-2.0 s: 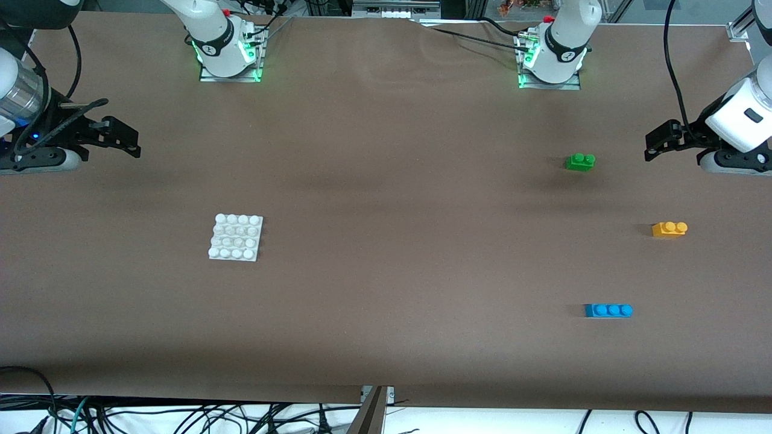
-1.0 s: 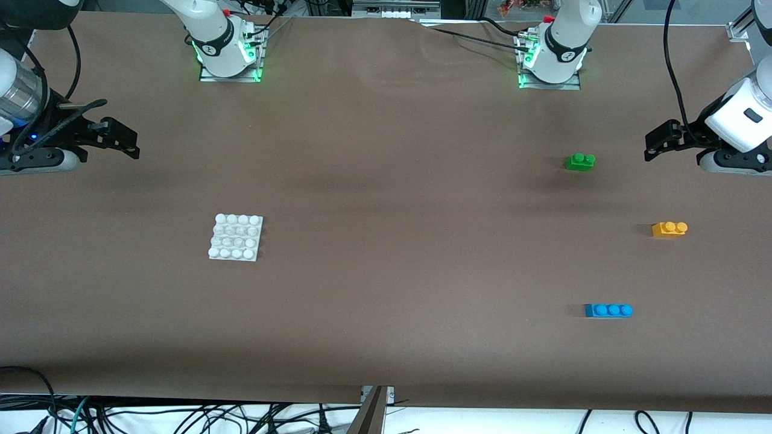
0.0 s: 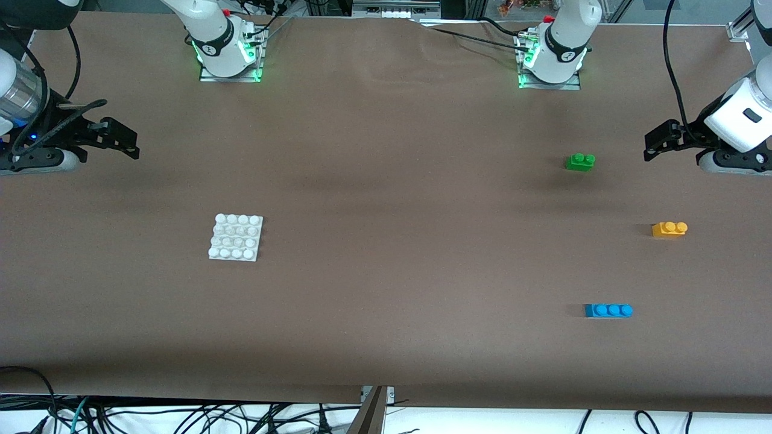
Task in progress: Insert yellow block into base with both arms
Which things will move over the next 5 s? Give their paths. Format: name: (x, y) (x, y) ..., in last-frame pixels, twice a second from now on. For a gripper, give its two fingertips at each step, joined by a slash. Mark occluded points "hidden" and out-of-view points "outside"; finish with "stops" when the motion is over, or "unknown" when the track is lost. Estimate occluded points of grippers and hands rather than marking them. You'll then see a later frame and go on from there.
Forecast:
robot's right gripper: (88, 157)/(135, 154) (88, 157)/(135, 154) (89, 157)/(135, 155) (89, 158)/(136, 155) (91, 169)/(136, 168) (122, 200)/(163, 198) (182, 229)/(215, 230) (198, 239)/(228, 241) (202, 240)/(232, 242) stops

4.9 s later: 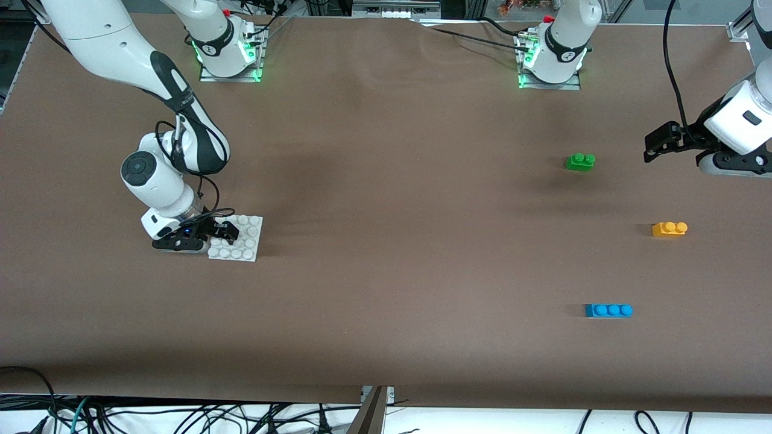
white studded base plate: (236, 237) (238, 236) (249, 235) (268, 231) (287, 228) (301, 226) (327, 224) (357, 219) (383, 215) (408, 210) (423, 206)
robot's right gripper: (205, 241)/(231, 242) (209, 240)/(233, 241) (222, 239)/(245, 239) (249, 233)/(272, 233) (263, 229)/(285, 230) (272, 229)/(290, 230) (304, 225)/(323, 226) (339, 222)/(356, 223) (366, 220)/(383, 222) (391, 212)/(407, 214) (405, 201)/(420, 202)

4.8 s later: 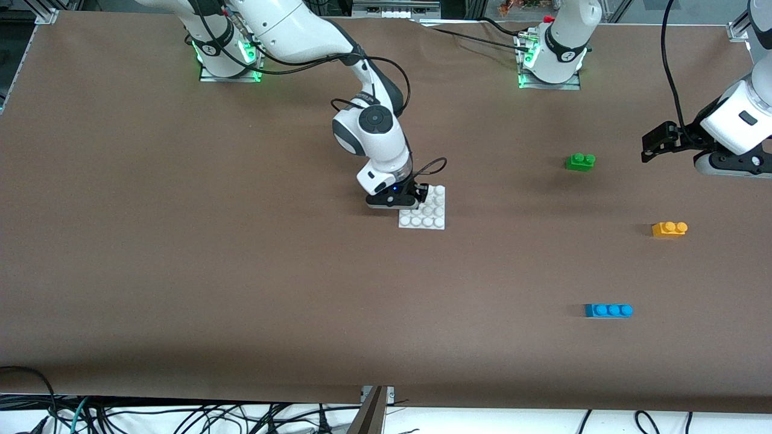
robot's left gripper: (645, 158)/(693, 161) (645, 158)/(693, 161) (645, 158)/(693, 161) (645, 158)/(693, 161) (643, 163)/(690, 166) (641, 167)/(688, 170) (642, 168)/(689, 171) (643, 168)/(690, 171) (685, 177)/(730, 176) (700, 202)/(741, 200) (692, 227)/(730, 227)
robot's right gripper: (400, 206)/(415, 206) (406, 201)/(421, 201) (396, 203)/(416, 205) (338, 218)/(374, 223) (228, 200)/(271, 201) (134, 162)/(180, 160) (115, 151)/(160, 149) (103, 147)/(150, 144) (89, 145)/(137, 142) stops

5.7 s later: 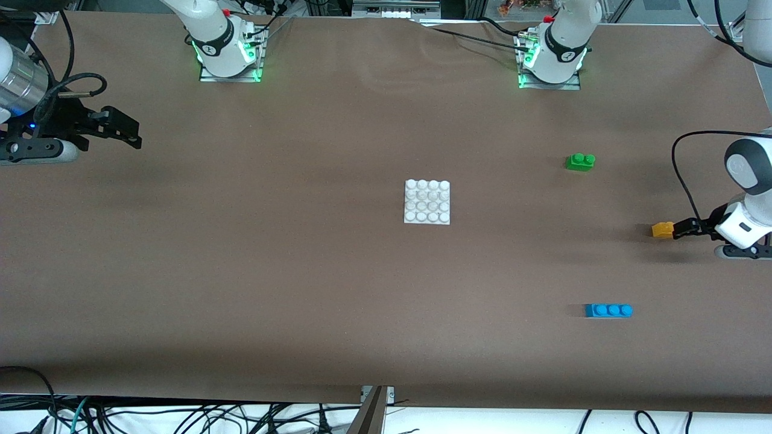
robot's left gripper: (675, 236)/(711, 236) (660, 236)/(694, 237) (652, 232)/(685, 234) (656, 230)/(679, 232) (656, 217)/(680, 217) (593, 211)/(619, 210) (502, 198)/(528, 198) (443, 200)/(467, 199) (420, 198)/(442, 197) stops

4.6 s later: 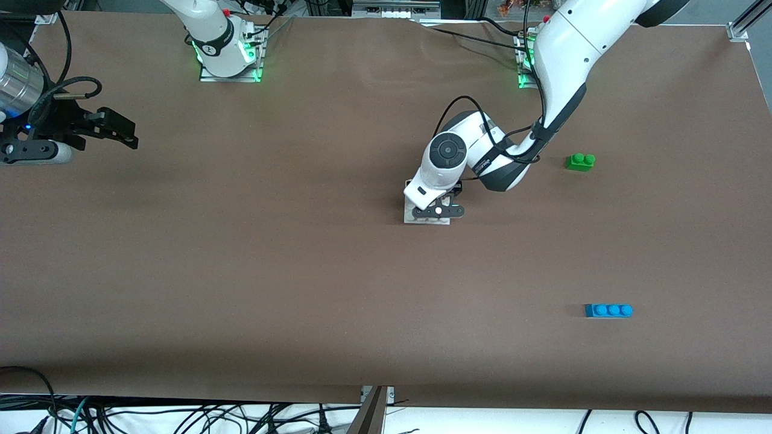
robot's left gripper: (419, 195)/(441, 195) (419, 194)/(440, 194) (415, 194)/(437, 194) (418, 196)/(439, 196) (417, 196)/(438, 196) (417, 196)/(438, 196) (413, 194)/(444, 193) (423, 190)/(456, 187) (447, 195)/(481, 190) (486, 207)/(524, 198) (567, 187)/(615, 181)

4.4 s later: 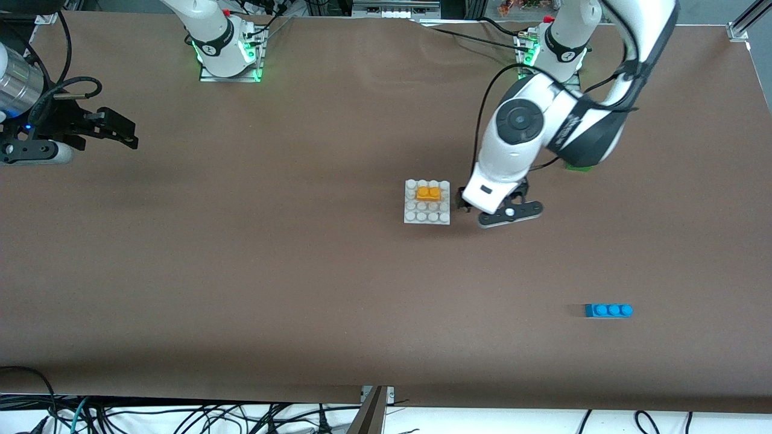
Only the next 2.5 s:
robot's left gripper: (470, 207)/(507, 200) (545, 189)/(591, 181) (626, 175)/(673, 176) (623, 160)/(670, 161) (630, 162)/(677, 161) (634, 166)/(681, 166)

